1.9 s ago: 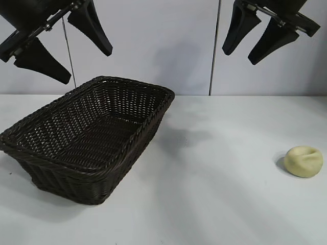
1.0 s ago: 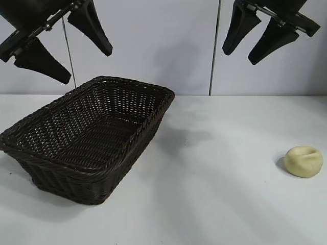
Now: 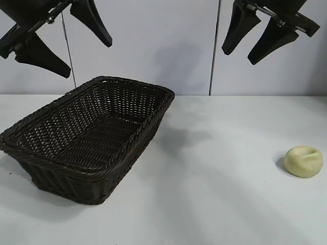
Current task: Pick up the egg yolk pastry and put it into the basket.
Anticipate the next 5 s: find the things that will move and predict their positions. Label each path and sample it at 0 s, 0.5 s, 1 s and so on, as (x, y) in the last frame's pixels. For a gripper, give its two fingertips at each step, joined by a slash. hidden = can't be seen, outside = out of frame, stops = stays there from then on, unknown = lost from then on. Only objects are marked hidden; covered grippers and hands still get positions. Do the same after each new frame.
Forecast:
dark wicker basket: (88, 138) (88, 138) (88, 138) (88, 138) (88, 138) (88, 138) (88, 138) (88, 138) (88, 138) (99, 137) (109, 137)
robot's left gripper: (81, 73)/(109, 54) (55, 69)/(88, 47) (34, 107)/(73, 84) (11, 118)/(55, 94) (4, 136)/(45, 107) (23, 164)/(64, 132) (11, 156)/(49, 126) (9, 167)/(47, 137) (24, 175)/(59, 145) (44, 193)/(69, 170) (54, 186)/(59, 182)

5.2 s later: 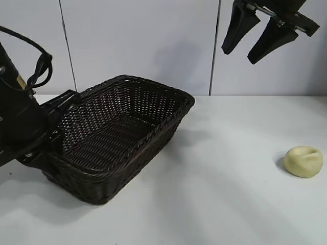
dark wicker basket: (108, 137) (113, 134) (141, 125) (158, 125) (140, 126) (146, 137) stops
robot's left gripper: (53, 185)/(58, 181) (48, 171)/(54, 166) (65, 142)/(71, 139) (88, 125)/(93, 123) (74, 127)/(78, 125) (83, 141)/(88, 139) (78, 142)/(100, 134) (63, 110)/(90, 101) (62, 57)/(90, 41) (106, 67)/(135, 48) (106, 67)/(134, 49)

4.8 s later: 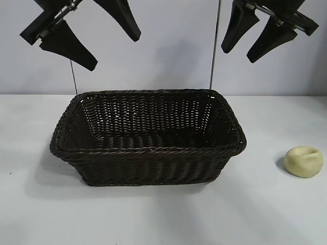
pale yellow egg yolk pastry: (303, 162) (303, 162) (303, 162) (303, 162) (303, 162) (303, 162) (304, 161) (301, 125) (289, 85) (251, 76) (197, 75)
robot's right gripper: (225, 56)/(243, 63) (234, 62)/(253, 67) (283, 75)/(311, 80) (287, 103)/(315, 108) (299, 149)/outside (305, 162)/outside (308, 169)/(322, 171) (307, 139)/(313, 140) (291, 84)/(297, 85) (253, 76)/(258, 79) (193, 78)/(197, 80)

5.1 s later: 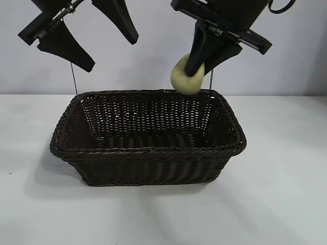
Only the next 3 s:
pale yellow egg yolk pastry: (188, 75) (176, 116) (175, 145) stops
robot's right gripper: (185, 78)/(190, 80) (174, 119)/(179, 121) (165, 116)/(186, 123) (168, 95)/(192, 102) (206, 77)/(229, 87) (208, 75)/(231, 84) (208, 75)/(232, 85)

